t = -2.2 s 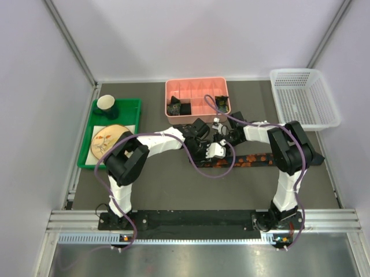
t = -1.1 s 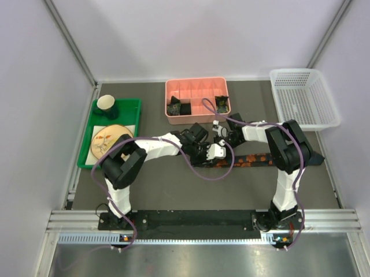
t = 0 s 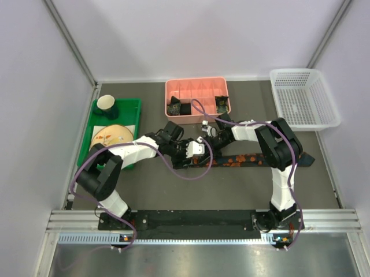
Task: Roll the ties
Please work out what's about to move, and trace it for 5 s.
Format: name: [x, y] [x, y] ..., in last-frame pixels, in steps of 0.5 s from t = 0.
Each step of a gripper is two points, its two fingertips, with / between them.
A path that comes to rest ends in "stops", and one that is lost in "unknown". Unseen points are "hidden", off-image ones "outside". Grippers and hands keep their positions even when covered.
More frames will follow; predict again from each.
robot's left gripper: [188, 155]/[188, 167] [191, 159]/[191, 166] [197, 159]/[197, 164] [199, 159]/[199, 166] [199, 160]/[199, 167] [198, 160]/[198, 166] [195, 160]/[195, 166] [197, 160]/[197, 166] stops
robot's right gripper: [200, 163]/[200, 163] [200, 163]/[200, 163] [200, 163]/[200, 163] [201, 163]/[201, 163] [201, 163]/[201, 163] [201, 163]/[201, 163] [201, 163]/[201, 163] [201, 163]/[201, 163] [201, 163]/[201, 163] [201, 163]/[202, 164] [206, 159]/[209, 160]

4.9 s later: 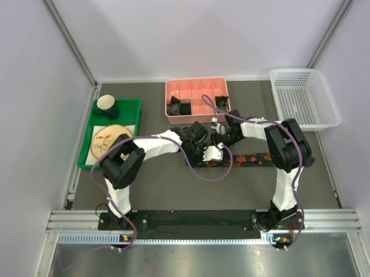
robot's left gripper: [198, 162]/[197, 167] [198, 162]/[197, 167] [198, 163]/[197, 167] [198, 163]/[197, 167] [196, 159]/[195, 169] [190, 157]/[191, 169] [197, 156]/[198, 166] [202, 160]/[203, 165] stops
robot's right gripper: [206, 160]/[208, 161] [202, 160]/[205, 161] [201, 162]/[203, 163] [201, 162]/[201, 162] [203, 161]/[203, 161] [205, 161]/[205, 161] [209, 161]/[209, 161] [209, 161]/[209, 161] [209, 163]/[209, 163] [214, 159]/[216, 159] [211, 158]/[214, 160]

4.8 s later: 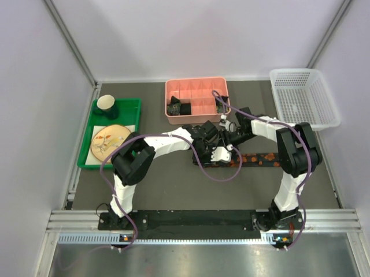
robot's left gripper: [203, 162]/[202, 167] [203, 161]/[202, 167] [201, 158]/[200, 167] [195, 147]/[199, 165] [205, 150]/[209, 166] [212, 158]/[213, 167] [205, 160]/[206, 164] [201, 160]/[201, 165] [201, 160]/[201, 165] [201, 160]/[201, 165] [193, 154]/[195, 165]
robot's right gripper: [213, 158]/[216, 159] [209, 160]/[211, 161] [211, 162]/[211, 162] [214, 162]/[214, 162] [215, 162]/[215, 162] [215, 162]/[215, 162] [208, 163]/[208, 163] [208, 162]/[209, 162] [209, 157]/[213, 159] [206, 162]/[206, 162] [209, 163]/[209, 163]

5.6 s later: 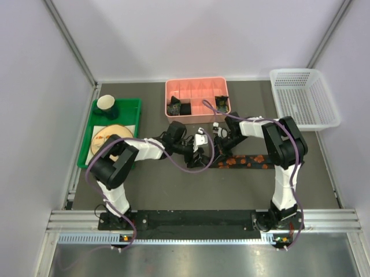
robot's left gripper: [204, 153]/[205, 165] [208, 160]/[209, 165] [208, 160]/[208, 165] [207, 160]/[208, 165] [207, 158]/[208, 166] [204, 160]/[206, 171] [215, 157]/[216, 165] [209, 159]/[209, 165] [205, 160]/[205, 167] stops
robot's right gripper: [211, 164]/[211, 164] [211, 164]/[211, 164] [214, 160]/[217, 162] [212, 157]/[215, 160] [212, 160]/[212, 160] [218, 162]/[218, 162] [218, 162]/[218, 162] [211, 162]/[211, 162] [214, 154]/[217, 155] [209, 162]/[212, 163] [212, 162]/[212, 162]

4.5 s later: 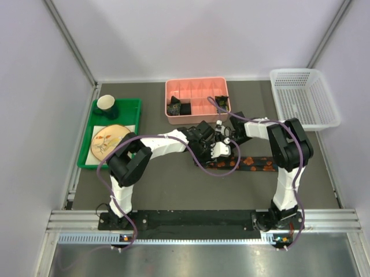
robot's left gripper: [205, 160]/[205, 166] [204, 159]/[205, 167] [205, 153]/[207, 166] [212, 157]/[213, 166] [213, 160]/[213, 166] [214, 161]/[214, 167] [214, 161]/[214, 167] [205, 158]/[207, 170] [215, 155]/[217, 167] [220, 158]/[221, 166] [220, 159]/[220, 165]
robot's right gripper: [209, 161]/[212, 163] [211, 162]/[211, 162] [215, 163]/[215, 163] [215, 163]/[215, 163] [216, 162]/[218, 163] [217, 157]/[221, 159] [217, 162]/[217, 162] [221, 163]/[221, 163] stops

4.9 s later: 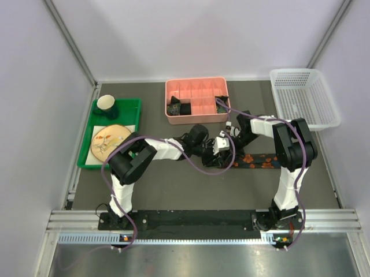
dark tie with orange flowers: [253, 161] [255, 161] [253, 160] [251, 159] [248, 158] [247, 158] [246, 158] [245, 159] stops
robot's left gripper: [220, 160]/[221, 165] [217, 157]/[217, 164] [217, 158]/[217, 164] [216, 157]/[216, 166] [213, 150]/[216, 164] [222, 156]/[223, 163] [217, 158]/[217, 164] [216, 158]/[217, 164] [210, 153]/[212, 166] [212, 137]/[216, 154] [212, 147]/[217, 162]
robot's right gripper: [223, 164]/[223, 164] [225, 159]/[228, 160] [221, 158]/[224, 160] [223, 160]/[223, 160] [230, 159]/[230, 159] [230, 159]/[230, 159] [224, 155]/[229, 157] [218, 157]/[222, 159] [221, 159]/[221, 159] stops

